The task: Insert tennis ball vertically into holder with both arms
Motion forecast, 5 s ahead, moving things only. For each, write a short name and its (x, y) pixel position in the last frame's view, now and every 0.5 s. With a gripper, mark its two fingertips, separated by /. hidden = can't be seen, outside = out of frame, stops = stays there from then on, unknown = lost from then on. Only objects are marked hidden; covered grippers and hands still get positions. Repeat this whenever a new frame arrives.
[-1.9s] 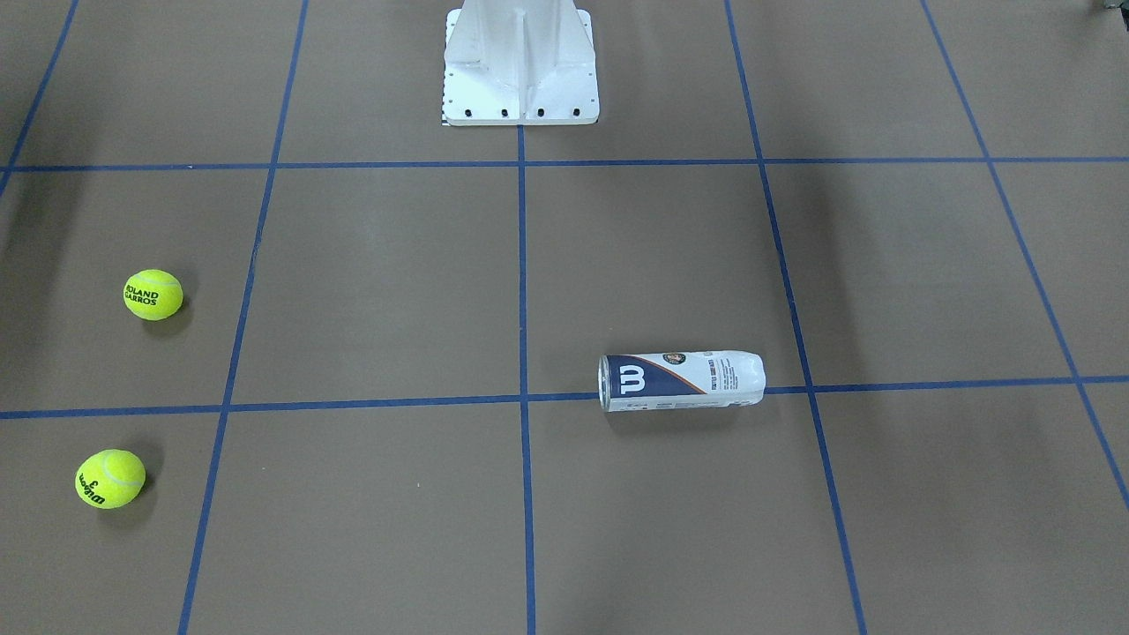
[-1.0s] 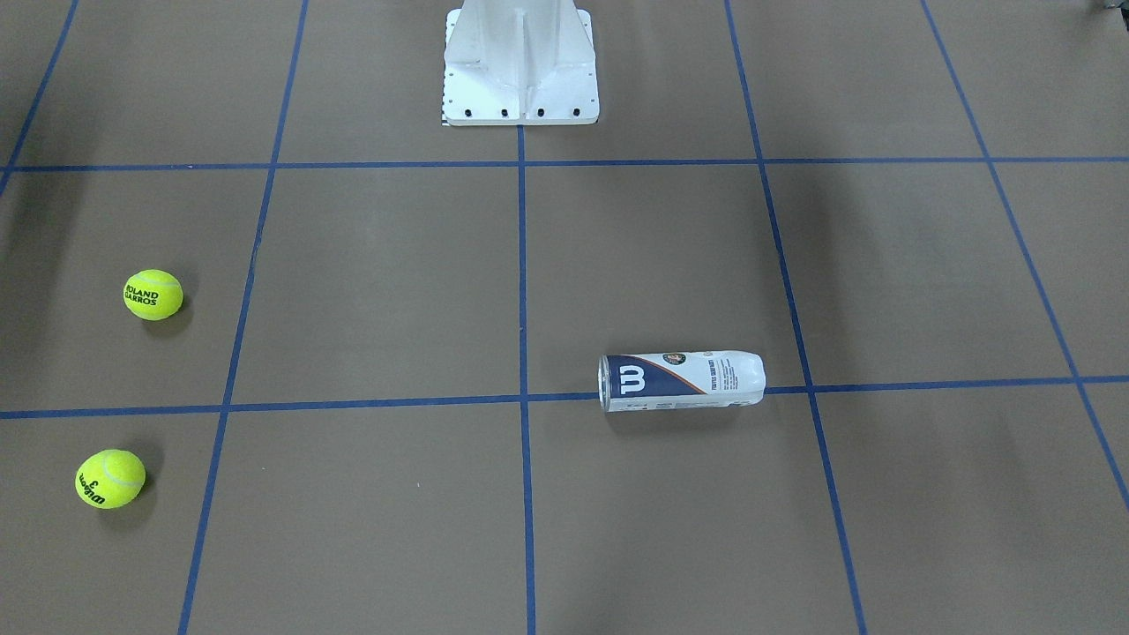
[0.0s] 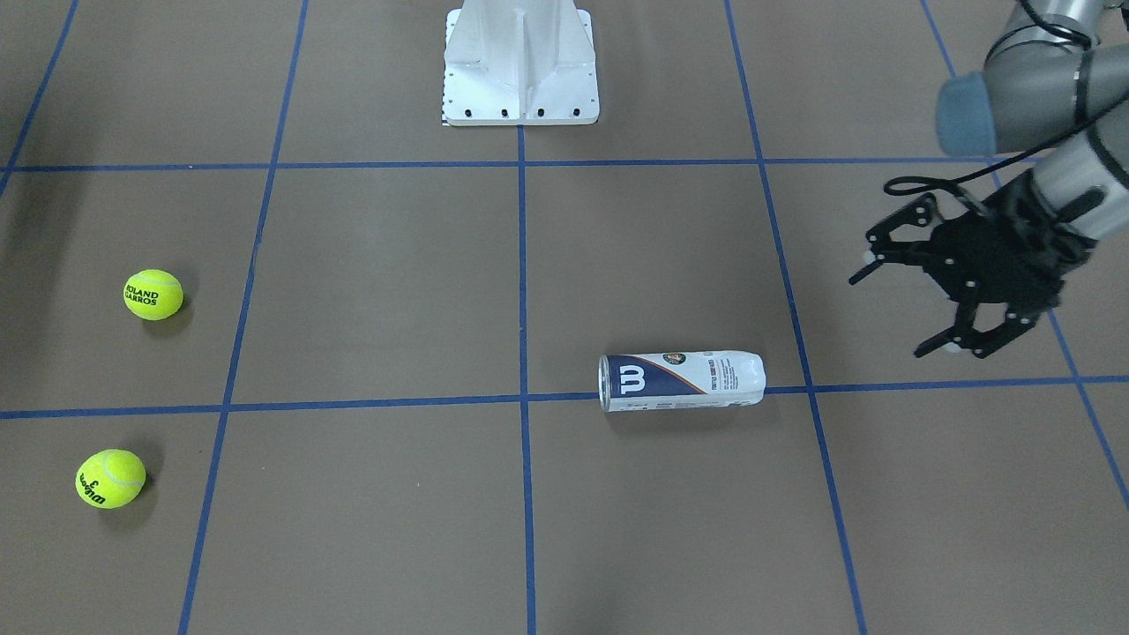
white and blue tennis ball can: (681, 381) (681, 381) (681, 381) (681, 381) (681, 381) (681, 381) (681, 381) (680, 382) (679, 382) (658, 367) (625, 346)
robot's left gripper: (914, 349)/(854, 283) (727, 364)/(692, 296) (627, 371)/(613, 313) (612, 385)/(602, 330) (611, 404)/(602, 351) (611, 406)/(603, 353) (611, 406)/(603, 353) (606, 409)/(599, 360) (606, 409)/(599, 366) (583, 395)/(572, 353) (534, 334)/(496, 292)

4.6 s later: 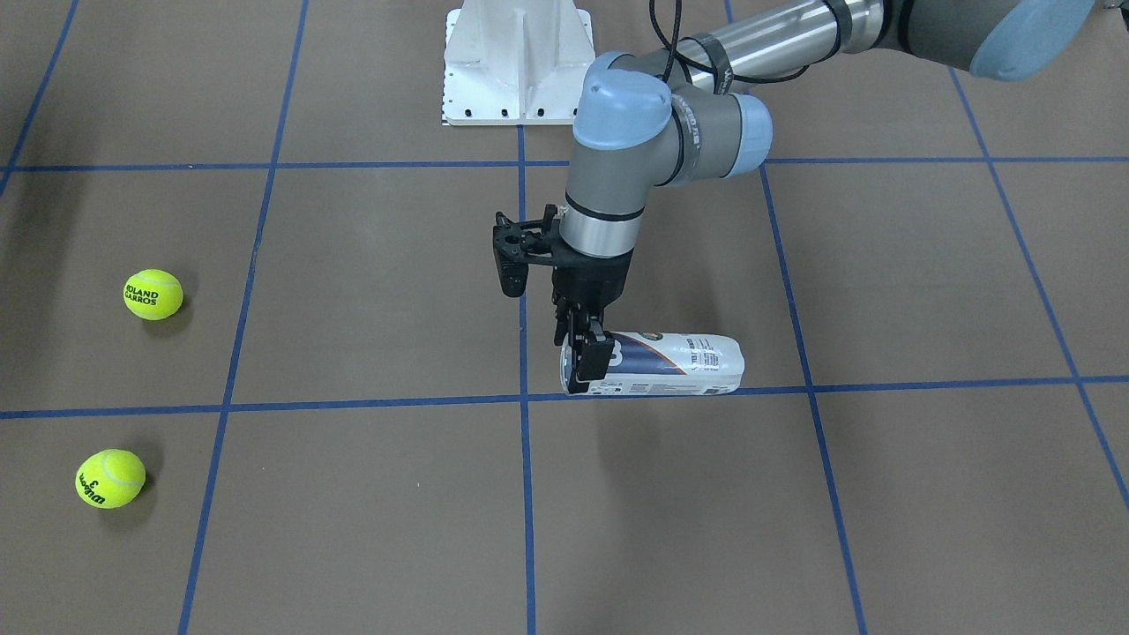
white and blue tennis ball can: (653, 363) (619, 342) (585, 320) (557, 304) (563, 321) (570, 338) (572, 341) (570, 333) (568, 325) stops
robot's left gripper: (577, 388)/(563, 346) (525, 326)/(482, 283) (546, 304)/(487, 255) (579, 309)/(517, 260) (601, 342)/(541, 297) (609, 346)/(553, 306) (602, 341)/(548, 303) (591, 335)/(539, 296) (595, 332)/(533, 287) (589, 322)/(525, 274) (586, 295)/(520, 241)

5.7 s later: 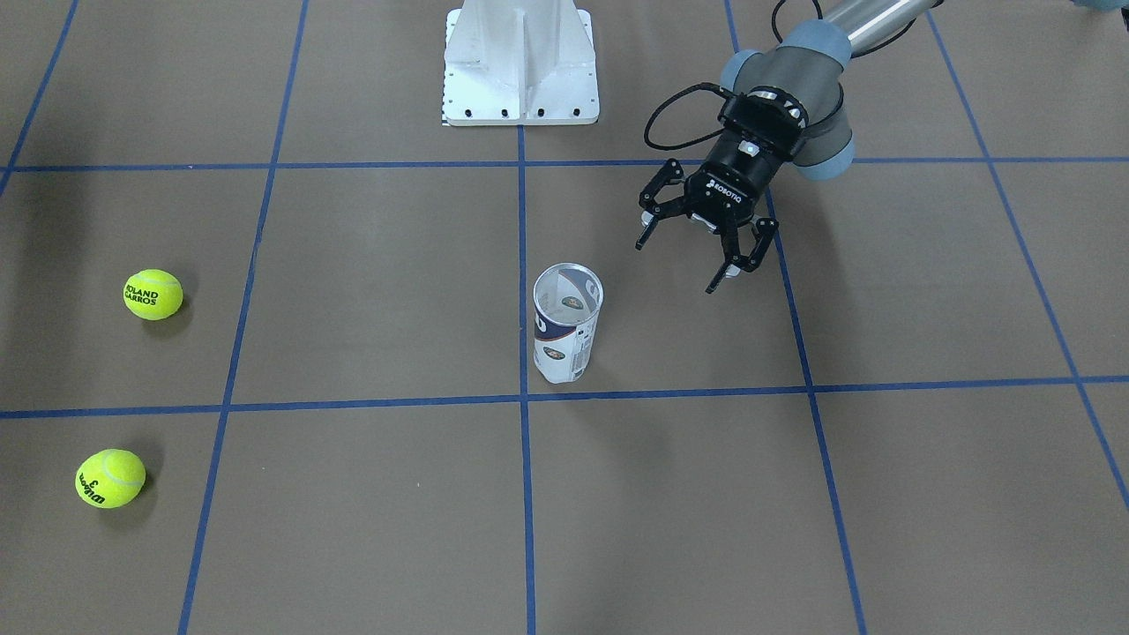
Roland Garros tennis ball: (153, 295) (153, 295) (153, 295) (154, 294) (156, 294) (157, 293) (160, 291) (203, 293) (247, 294) (299, 283) (353, 267)
robot's left gripper: (704, 289)/(638, 248) (704, 306)/(644, 272) (703, 311)/(644, 278) (702, 311)/(643, 278) (701, 310)/(643, 277) (703, 310)/(644, 277) (702, 310)/(644, 278) (665, 324)/(609, 291) (635, 332)/(579, 299) (611, 332)/(556, 299) (596, 337)/(541, 305)
robot's right gripper: outside (2, 297)/outside (142, 297)/(71, 299) (173, 295)/(103, 300) (175, 298)/(106, 304) (183, 298)/(128, 304) (183, 295)/(137, 302) (200, 300)/(153, 309) (260, 299)/(213, 307) (305, 295)/(257, 302) (356, 280)/(307, 288)

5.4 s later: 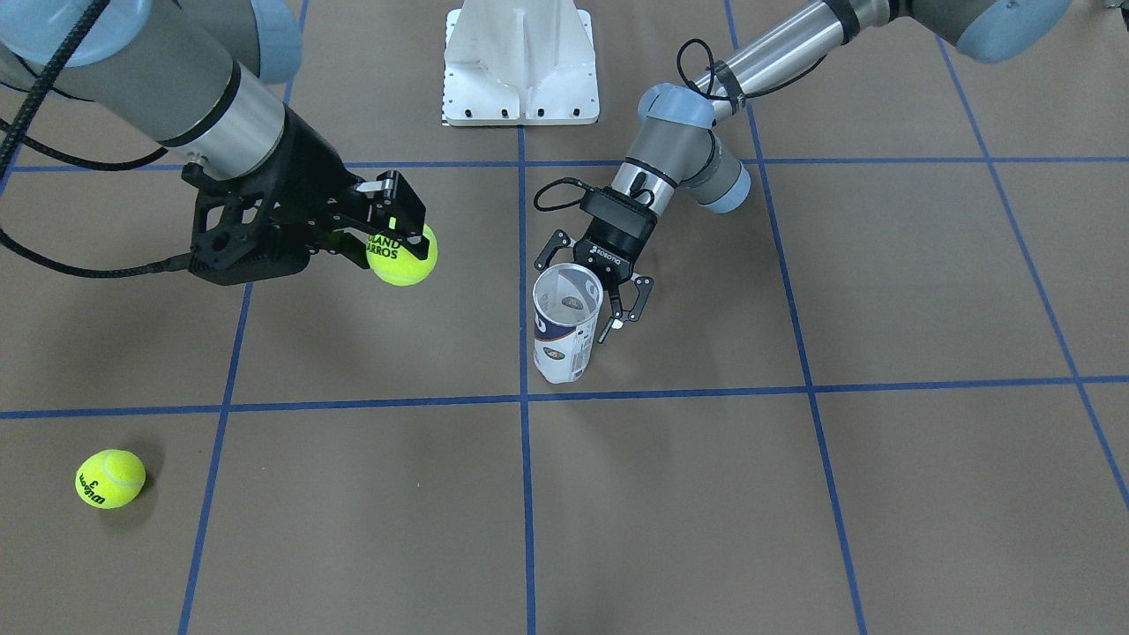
Roland Garros tennis ball: (402, 252) (447, 243) (492, 233) (524, 230) (538, 234) (542, 244) (559, 266) (561, 278) (562, 289) (563, 298) (564, 301)
robot's left gripper: (594, 341)/(538, 309) (593, 347)/(537, 315) (590, 355)/(532, 325) (590, 357)/(532, 328) (587, 364)/(530, 336) (577, 366)/(529, 342) stops
robot's right gripper: (420, 257)/(370, 266) (474, 238)/(422, 247) (515, 224)/(461, 235) (558, 234)/(502, 244) (563, 239)/(507, 248) (567, 250)/(512, 258) (585, 272)/(529, 278) (594, 289)/(539, 293) (604, 288)/(527, 293) (588, 300)/(505, 307) (570, 314)/(492, 321)

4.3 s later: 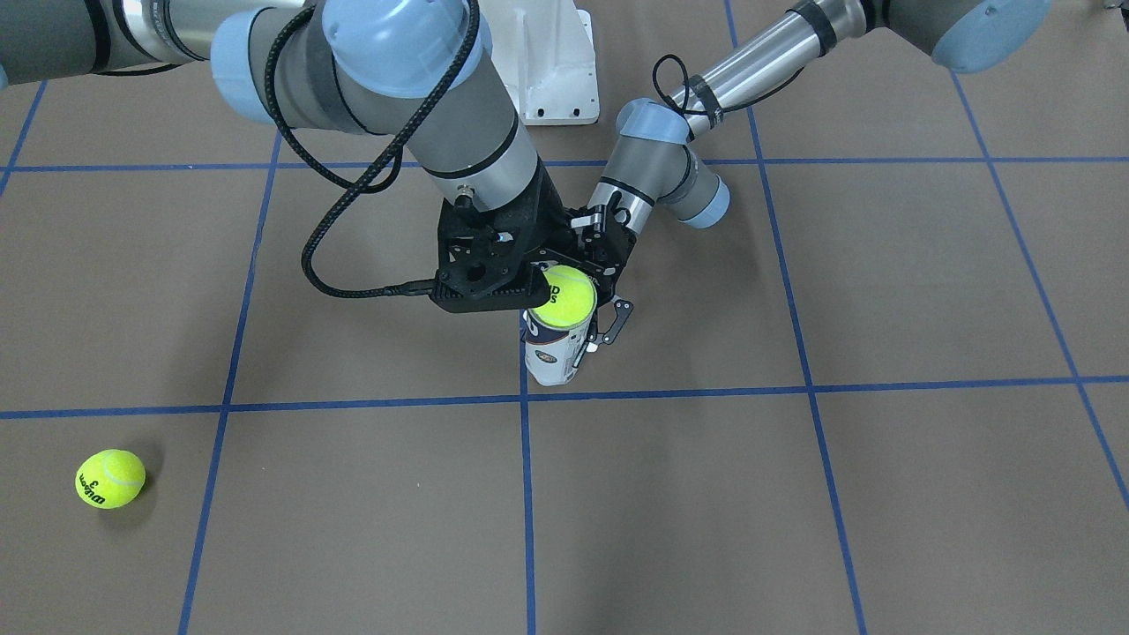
Roland Garros tennis ball: (563, 296) (564, 299) (564, 302) (564, 308) (561, 323) (559, 337) stops
robot's right gripper: (603, 290)/(520, 296) (570, 314)/(487, 321) (562, 307)/(536, 309) (575, 281)/(575, 281) (568, 296)/(568, 296) (554, 309)/(554, 309) (309, 409)/(309, 409) (118, 446)/(117, 447) (105, 442)/(35, 463) (125, 450)/(43, 478) (133, 462)/(51, 489)

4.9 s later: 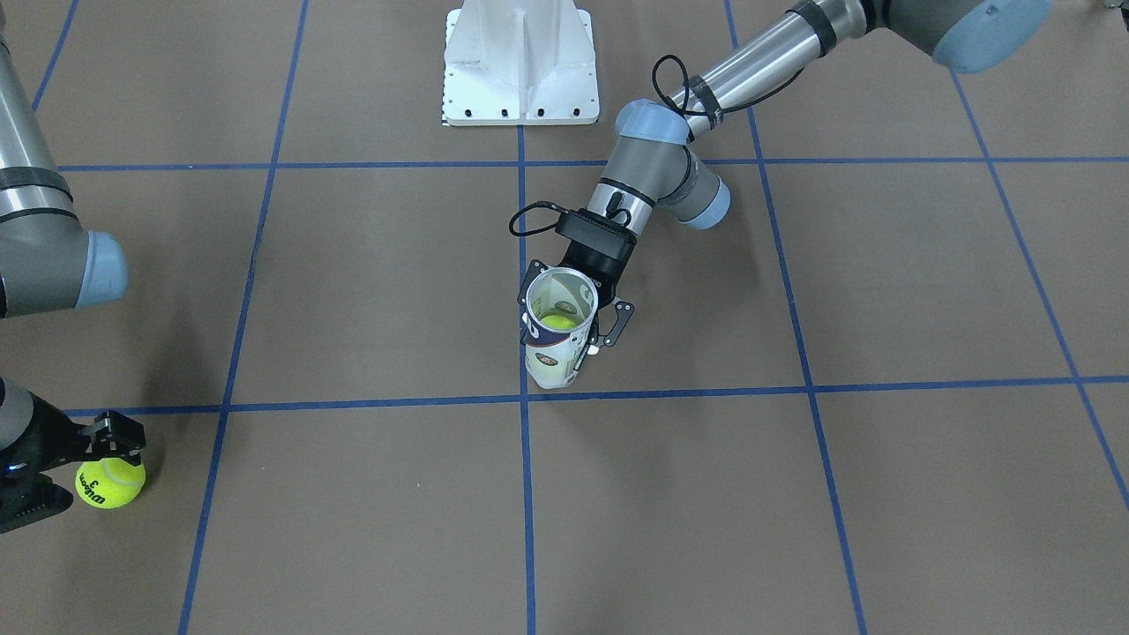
Wilson tennis ball: (109, 478) (110, 478) (110, 482) (106, 497) (276, 420) (431, 346) (519, 299) (570, 280) (565, 300) (562, 315) (561, 322)
robot's right gripper: (132, 460)/(50, 487) (141, 459)/(61, 486) (140, 461)/(70, 485) (121, 483)/(65, 503) (272, 431)/(215, 444) (493, 309)/(436, 318) (596, 259)/(541, 266) (592, 275)/(539, 280) (596, 281)/(526, 286) stops

